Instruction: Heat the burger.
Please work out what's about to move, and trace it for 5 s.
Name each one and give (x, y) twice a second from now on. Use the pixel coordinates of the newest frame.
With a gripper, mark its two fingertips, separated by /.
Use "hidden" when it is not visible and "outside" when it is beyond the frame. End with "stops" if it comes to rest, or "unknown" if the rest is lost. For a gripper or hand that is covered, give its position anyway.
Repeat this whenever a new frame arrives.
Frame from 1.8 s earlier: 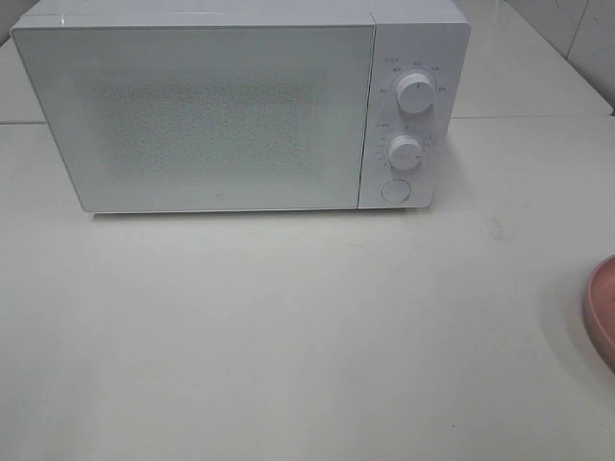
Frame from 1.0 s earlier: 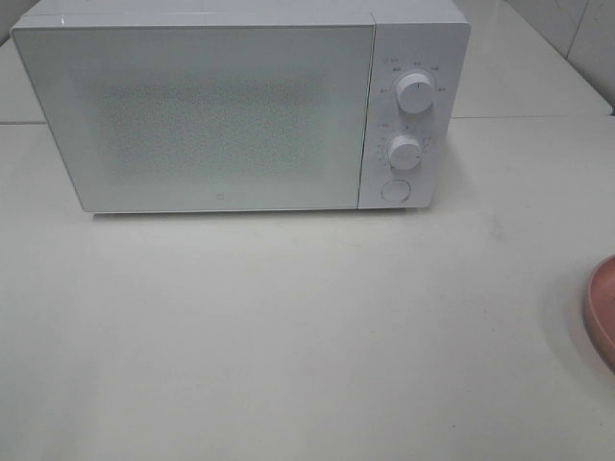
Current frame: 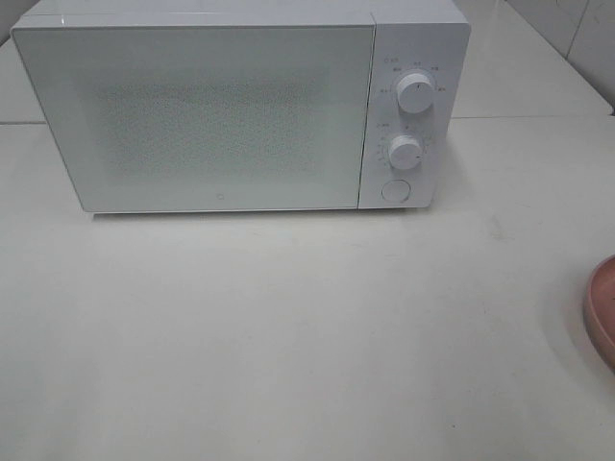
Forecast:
black robot gripper: outside outside (521, 154)/(529, 147) (493, 159)/(500, 153) (437, 178)/(445, 174) (416, 185)/(423, 183) (421, 181)/(428, 184) (429, 190)/(432, 198) (421, 205)/(423, 214) (412, 200)/(413, 208) (405, 194)/(406, 201)

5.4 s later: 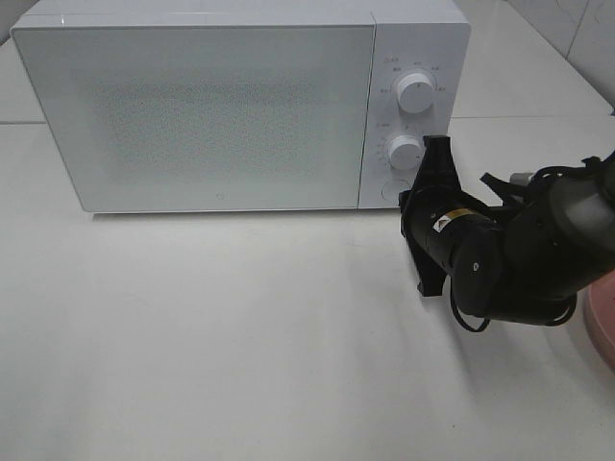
white microwave door: (206, 119) (206, 119) (206, 119) (204, 124) (200, 137) (149, 190) (104, 215) (69, 235) stops
black robot gripper: (402, 195)/(403, 202) (393, 189)/(394, 195) (393, 187)/(394, 194) (394, 187)/(395, 193) (393, 185)/(394, 192) (392, 185)/(393, 192) (395, 184)/(396, 191) (399, 184)/(400, 190) (396, 211)/(399, 218) (387, 230)/(392, 237) (415, 276)/(433, 281)

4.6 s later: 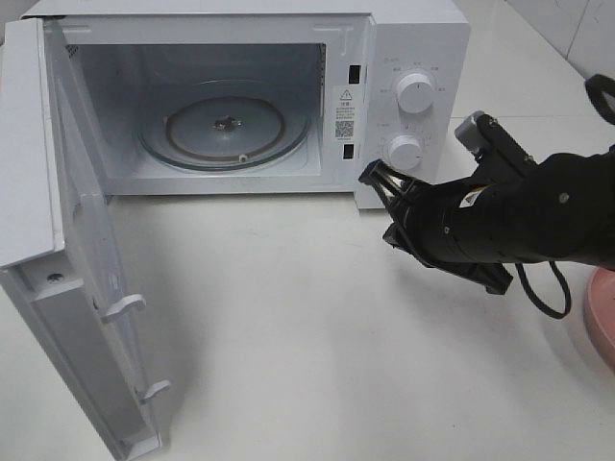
black robot gripper: (385, 233)/(391, 240) (423, 287)/(444, 292) (460, 340)/(496, 344) (497, 373)/(542, 373) (541, 358)/(584, 353) (574, 332)/(613, 320) (569, 333)/(613, 317) (561, 345)/(611, 326) (553, 357)/(608, 335) (588, 351)/(602, 341) (603, 345)/(609, 336)

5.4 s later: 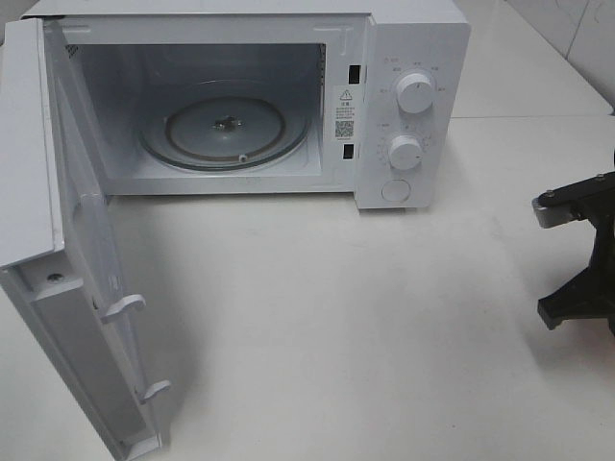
pink plate: hidden hidden hidden (613, 286) (609, 289) (567, 285) (518, 283) (476, 280) (420, 267) (390, 266) (372, 266)
burger: hidden hidden hidden hidden (613, 248) (577, 241) (523, 236) (472, 231) (405, 215) (372, 217) (350, 219)
black robot gripper: (613, 337)/(613, 327) (613, 324)/(613, 313) (613, 325)/(613, 312) (613, 335)/(613, 317) (613, 315)/(613, 293) (592, 287)/(595, 263) (554, 274)/(558, 250) (514, 270)/(516, 247) (456, 259)/(456, 237) (429, 256)/(428, 235) (418, 248)/(417, 227)

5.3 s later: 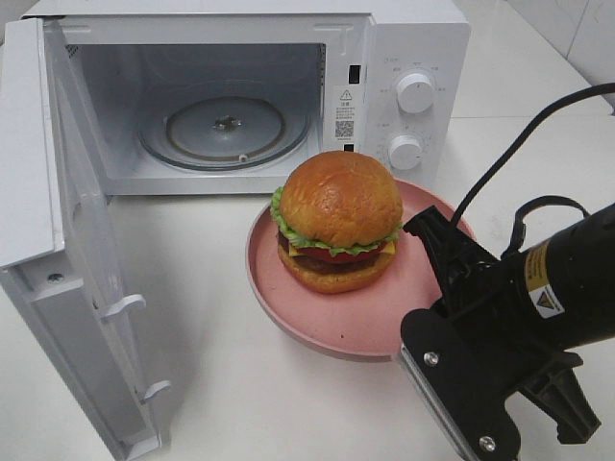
pink plate: (361, 265) (350, 261) (339, 256) (318, 229) (276, 214) (253, 192) (244, 170) (239, 152) (237, 137) (229, 127) (220, 123)
burger: (337, 221) (324, 220) (311, 219) (292, 191) (254, 177) (237, 154) (233, 131) (231, 113) (228, 103) (220, 97) (211, 95)
black robot gripper: (412, 243)/(411, 222) (402, 238)/(400, 217) (391, 233)/(389, 212) (365, 204)/(363, 184) (318, 186)/(316, 168) (288, 163)/(286, 145) (275, 138)/(274, 122) (267, 121)/(266, 105) (262, 114)/(261, 99) (252, 107)/(251, 93) (242, 105)/(241, 92)

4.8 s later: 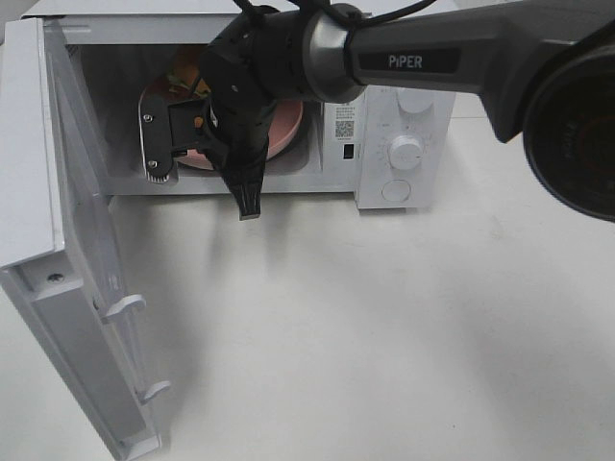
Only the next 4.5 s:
black robot gripper: (244, 104)/(243, 90) (240, 107)/(239, 93) (236, 111)/(235, 94) (236, 124)/(237, 86) (235, 159)/(244, 73) (234, 194)/(252, 60) (286, 217)/(302, 102) (337, 240)/(353, 144) (470, 267)/(520, 142) outside

